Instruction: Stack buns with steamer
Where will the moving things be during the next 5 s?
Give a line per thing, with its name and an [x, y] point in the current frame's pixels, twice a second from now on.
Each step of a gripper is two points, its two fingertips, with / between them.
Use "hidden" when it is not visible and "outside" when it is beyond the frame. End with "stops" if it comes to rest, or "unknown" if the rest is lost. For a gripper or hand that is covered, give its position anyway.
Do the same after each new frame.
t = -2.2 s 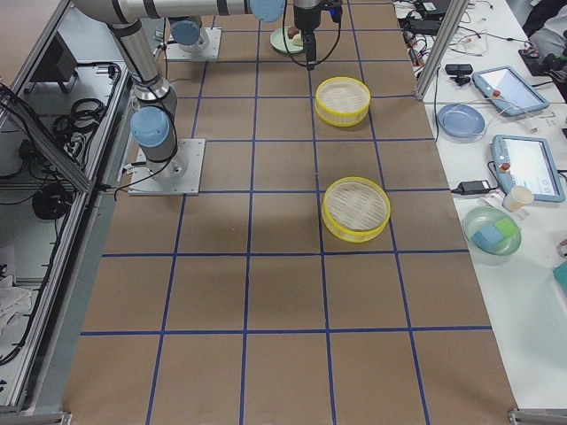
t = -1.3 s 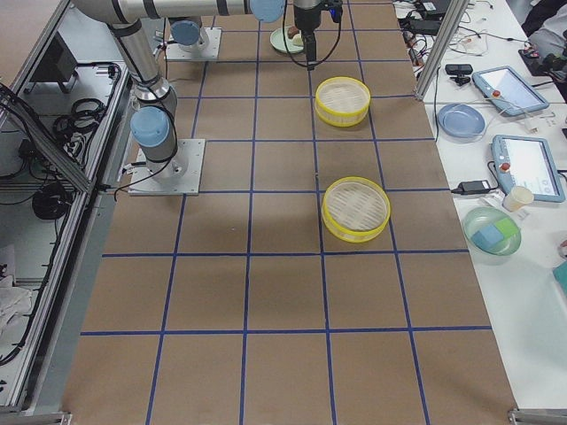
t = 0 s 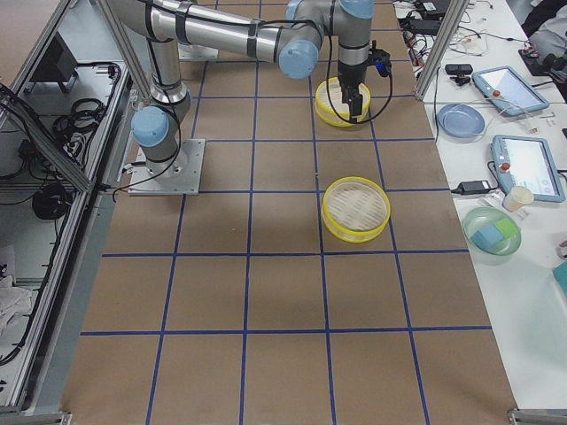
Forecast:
yellow steamer basket: [356, 209] [356, 209] [356, 209] [356, 209] [356, 209] [356, 209] [354, 208] [354, 203] [356, 184] [358, 164] [357, 139]
white bun: hidden hidden hidden [299, 40] [299, 40] [303, 39] [321, 35] [335, 36] [341, 53] [346, 70] hidden
robot's left gripper: outside outside [308, 9]/[306, 17] [306, 26]/[304, 33] [304, 35]/[302, 41] [303, 41]/[302, 42] [319, 30]/[319, 31] [344, 34]/[344, 35] [351, 55]/[352, 55] [349, 70]/[349, 70] [345, 76]/[347, 76]
robot's right gripper: [347, 106]/[354, 124] [365, 158]/[375, 180] [363, 205]/[372, 229] [361, 221]/[368, 243] [361, 227]/[365, 243] [361, 233]/[363, 239] [362, 235]/[362, 237] [364, 230]/[365, 232] [365, 213]/[366, 215] [368, 178]/[368, 180] [364, 147]/[364, 148]

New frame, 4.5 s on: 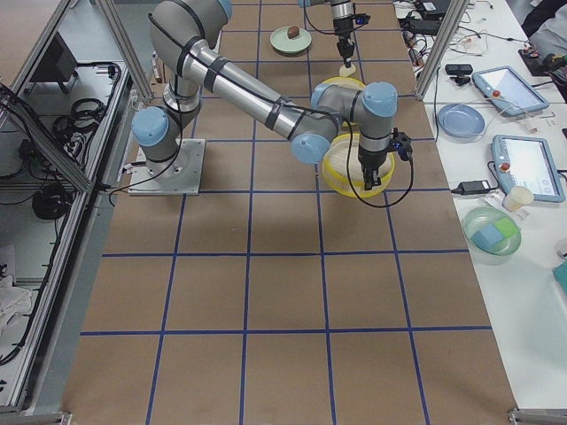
yellow steamer basket: [358, 165] [357, 139] [356, 115] [354, 95] [352, 82] [352, 82] [348, 85] [346, 87] stops
robot's left gripper: [349, 70]/[349, 70] [345, 76]/[347, 76] [342, 72]/[351, 74] [343, 54]/[350, 59] [330, 23]/[336, 32] [308, 23]/[312, 32] [298, 32]/[302, 40] [297, 31]/[300, 40] [294, 31]/[297, 40] [291, 35]/[292, 40] [296, 35]/[296, 37]
robot's right gripper: [368, 179]/[368, 181] [364, 147]/[364, 149] [361, 129]/[361, 131] [355, 107]/[355, 109] [349, 93]/[349, 95] [349, 94]/[349, 96] [346, 99]/[346, 100] [342, 101]/[342, 103] stops

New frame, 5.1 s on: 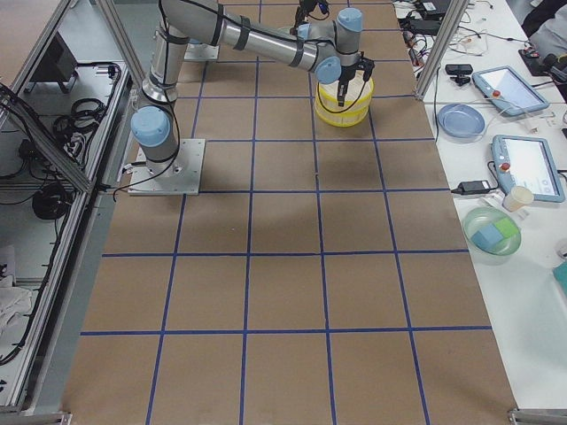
brown bun: [293, 32] hidden hidden hidden hidden [339, 58] [338, 64] [337, 71] stops
robot's left gripper: [297, 34]/[297, 36] [304, 25]/[304, 26] [322, 16]/[323, 17] [345, 25]/[346, 26] [343, 45]/[344, 45] [341, 59]/[342, 59] [340, 64]/[343, 64] [336, 61]/[346, 62] [338, 53]/[346, 55] [334, 18]/[337, 26] outside
robot's right gripper: [341, 104]/[341, 106] [343, 93]/[340, 103] [332, 65]/[333, 81] [318, 50]/[321, 66] [313, 50]/[317, 66] stops

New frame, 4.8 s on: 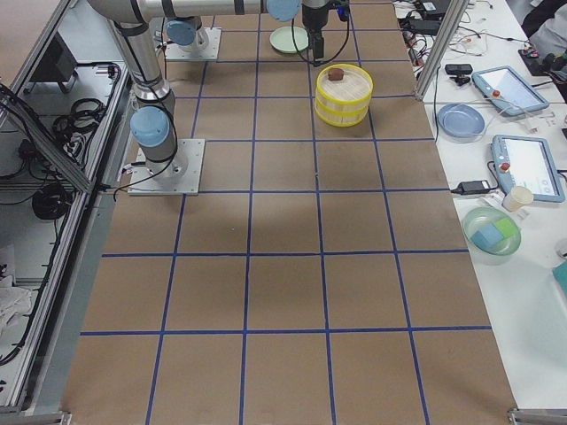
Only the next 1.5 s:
robot's left gripper: outside/[327, 8] outside outside outside

